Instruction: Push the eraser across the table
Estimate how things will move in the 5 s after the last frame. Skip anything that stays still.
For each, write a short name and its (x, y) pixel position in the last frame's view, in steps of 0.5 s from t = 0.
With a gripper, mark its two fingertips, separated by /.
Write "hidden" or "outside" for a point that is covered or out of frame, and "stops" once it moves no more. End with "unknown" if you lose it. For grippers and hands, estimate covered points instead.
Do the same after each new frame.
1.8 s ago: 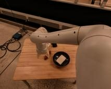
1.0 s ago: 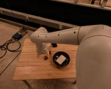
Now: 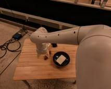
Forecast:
robot's right gripper: (38, 59)/(49, 58) (38, 59)/(49, 58) (38, 59)/(49, 58) (43, 55)/(53, 54) (48, 49)/(57, 47) (52, 45)/(60, 43) (53, 42)/(60, 40) (52, 41)/(60, 39) (51, 40)/(59, 39) (52, 40)/(59, 38) (52, 40)/(59, 38)

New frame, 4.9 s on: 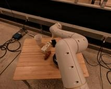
robot's right gripper: (52, 40)/(59, 38) (52, 39)/(59, 38) (51, 39)/(58, 37) (52, 39)/(58, 37) (52, 40)/(58, 38) (52, 40)/(59, 38) (53, 41)/(60, 38) (53, 42)/(60, 39) stops

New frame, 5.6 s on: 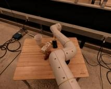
black eraser: (55, 44) (55, 44) (55, 44) (55, 45) (55, 45) (55, 45) (55, 46) (54, 47) (54, 47) (54, 48) (53, 48)
robot's right gripper: (54, 41)/(61, 39) (54, 40)/(61, 38) (54, 40)/(61, 38) (54, 40)/(61, 39) (54, 41)/(60, 39) (54, 42)/(60, 39) (54, 43)/(60, 40) (54, 44)/(60, 40) (54, 44)/(60, 41) stops

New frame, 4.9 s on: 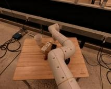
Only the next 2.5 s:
black eraser: (54, 48) (53, 49) (52, 51) (51, 53) (50, 55) (48, 56)
reddish-brown wrapped snack: (47, 55) (47, 56) (46, 57) (44, 59) (42, 61) (41, 62)
robot's right gripper: (54, 45)/(60, 42) (54, 46)/(60, 42) (54, 47)/(60, 44) (53, 49)/(60, 46) (52, 51)/(59, 47) (51, 53)/(58, 49)

